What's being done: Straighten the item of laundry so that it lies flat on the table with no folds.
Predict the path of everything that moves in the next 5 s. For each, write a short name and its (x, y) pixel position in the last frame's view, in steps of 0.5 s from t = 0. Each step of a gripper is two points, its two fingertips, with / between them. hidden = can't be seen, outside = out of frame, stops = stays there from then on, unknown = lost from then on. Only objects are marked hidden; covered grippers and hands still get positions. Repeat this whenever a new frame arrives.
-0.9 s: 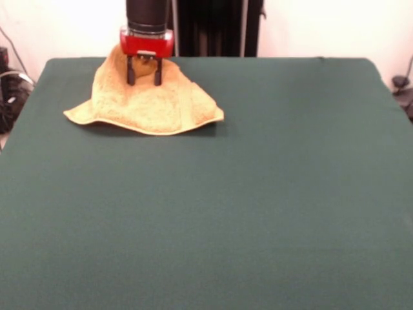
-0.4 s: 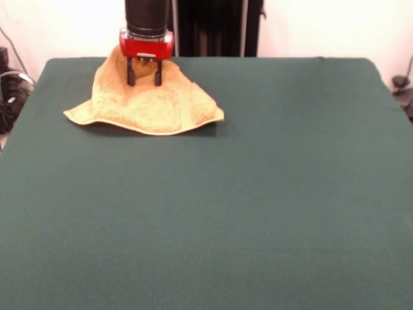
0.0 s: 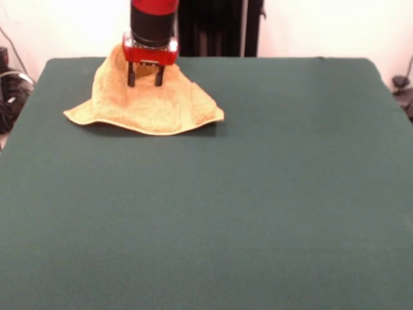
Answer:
orange towel: (145, 96) (145, 96) (145, 96) (145, 96) (146, 96) (147, 97) (151, 100) (158, 104) (167, 110) (177, 117) (180, 118)
gripper: (157, 90)/(137, 88) (156, 90)/(137, 88) (157, 90)/(138, 89) (157, 90)/(138, 88) (158, 90)/(139, 88) (161, 91)/(142, 89) (166, 94)/(147, 91) (177, 98)/(158, 96) (191, 105)/(171, 103) (206, 114)/(186, 112) (206, 115)/(186, 111)

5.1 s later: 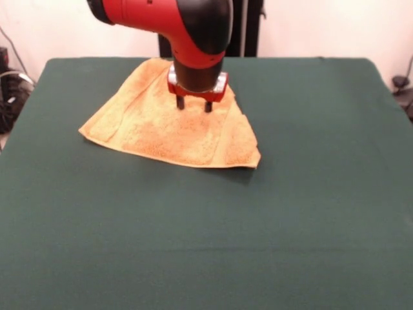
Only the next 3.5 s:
orange towel: (180, 118) (180, 119) (185, 124) (191, 131) (192, 133) (193, 135) (197, 139) (200, 143)
gripper: (206, 115)/(186, 110) (206, 115)/(187, 109) (216, 124)/(197, 117) (221, 129)/(202, 122) (223, 131)/(203, 124) (224, 133)/(205, 125) (228, 137)/(209, 129) (233, 143)/(213, 134)

